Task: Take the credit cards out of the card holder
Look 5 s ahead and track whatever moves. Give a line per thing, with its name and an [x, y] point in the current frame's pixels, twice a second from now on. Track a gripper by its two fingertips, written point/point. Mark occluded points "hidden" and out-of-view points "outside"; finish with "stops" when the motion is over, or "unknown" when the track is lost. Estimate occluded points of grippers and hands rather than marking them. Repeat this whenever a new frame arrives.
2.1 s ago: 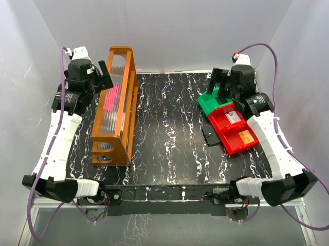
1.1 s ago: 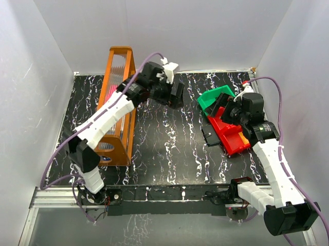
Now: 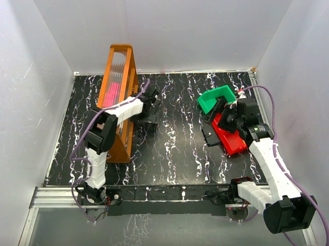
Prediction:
orange wooden rack: [116, 106] [104, 109] [98, 111] [94, 112] [90, 113] [82, 112] [74, 112] [70, 111] [67, 110] [64, 109] [63, 109]
left gripper: [157, 123]/[159, 105] [140, 126]/[142, 111] [138, 128]/[137, 111] [137, 129]/[136, 113] [133, 131]/[132, 115] [126, 130]/[124, 117] [126, 128]/[124, 116] [124, 131]/[119, 118] [120, 134]/[114, 120] [116, 137]/[108, 122] [123, 129]/[115, 112]
right gripper: [205, 120]/[218, 128] [205, 121]/[218, 128] [205, 121]/[218, 129] [204, 122]/[217, 130] [204, 123]/[217, 130] [204, 123]/[216, 130] [203, 124]/[216, 131] [202, 125]/[216, 133] [202, 126]/[215, 134] [201, 126]/[215, 135] [204, 121]/[217, 128]

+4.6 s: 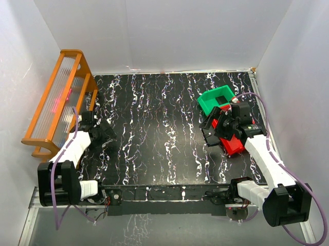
left gripper: [116, 137]/[107, 122] [125, 128]/[117, 109] [128, 117]/[120, 96] [110, 92]/[101, 69] [81, 76]/[68, 53] [65, 78]/[48, 56] [62, 83]/[44, 63] [67, 80]/[46, 60] [66, 55]/[39, 38] [131, 88]/[117, 68] [153, 116]/[145, 95]
right gripper: [201, 127]/[215, 135] [205, 120]/[218, 126] [207, 117]/[219, 122] [205, 120]/[218, 125] [205, 122]/[217, 128] [203, 123]/[216, 130] [201, 125]/[215, 131] [200, 126]/[214, 133] [199, 127]/[214, 133] [209, 111]/[222, 117] [203, 116]/[215, 121]

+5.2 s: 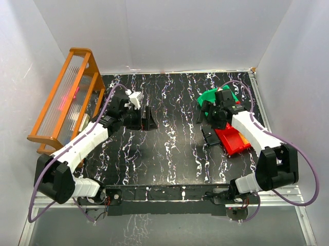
joined green and red bins: [228, 120] [228, 120] [228, 120] [228, 120] [228, 120] [227, 120] [226, 119] [224, 119] [223, 119] [220, 118] [217, 118]
black card holder: [211, 135] [211, 135] [204, 135] [192, 140] [182, 145] stops
left gripper: [157, 128]/[149, 107] [151, 124]/[142, 105] stops
right gripper: [198, 122]/[209, 126] [198, 130]/[208, 133] [189, 135]/[200, 138] [194, 116]/[203, 121] [199, 101]/[206, 107] [203, 102]/[211, 109] [207, 104]/[216, 111] [205, 103]/[214, 110] [203, 101]/[212, 109] [200, 101]/[209, 108] [195, 104]/[204, 110]

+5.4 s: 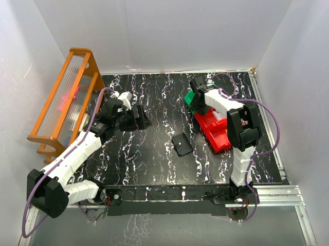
joined green and red bins: [214, 117] [193, 117] [178, 120] [180, 121] [181, 121] [181, 121] [176, 118] [173, 116] [170, 115] [168, 114] [168, 114]
left gripper: [151, 125]/[141, 106] [151, 125]/[141, 106] [147, 123]/[135, 104] [152, 125]/[143, 105] [156, 126]/[148, 105] [156, 126]/[147, 105] [155, 128]/[146, 107] [156, 130]/[146, 109] [157, 131]/[145, 110] [159, 132]/[146, 112] [164, 138]/[156, 122]
right gripper: [191, 106]/[199, 112] [170, 112]/[178, 117] [156, 123]/[164, 127] [181, 114]/[190, 118] [206, 110]/[218, 118] [206, 112]/[218, 122] [200, 109]/[212, 117] [196, 116]/[208, 124] [193, 128]/[205, 134] [189, 140]/[200, 145] [186, 146]/[196, 151]

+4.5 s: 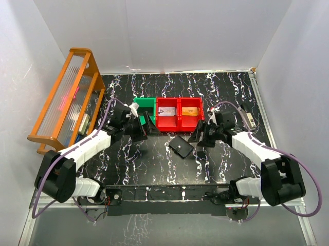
black card holder: [181, 147] [179, 148] [177, 149] [176, 150] [176, 150] [176, 150] [176, 151] stops
left gripper: [159, 133]/[147, 113] [164, 139]/[157, 122] [168, 144]/[167, 132] [173, 150]/[177, 140] [174, 151]/[180, 140] [175, 152]/[182, 145] [173, 153]/[180, 147] [168, 155]/[173, 149] [169, 154]/[176, 150] [168, 155]/[176, 153] [165, 155]/[173, 153]
right gripper: [188, 141]/[199, 146] [186, 146]/[196, 152] [184, 152]/[192, 157] [182, 156]/[189, 162] [183, 149]/[191, 156] [183, 148]/[188, 155] [182, 148]/[188, 154] [180, 152]/[186, 155] stops

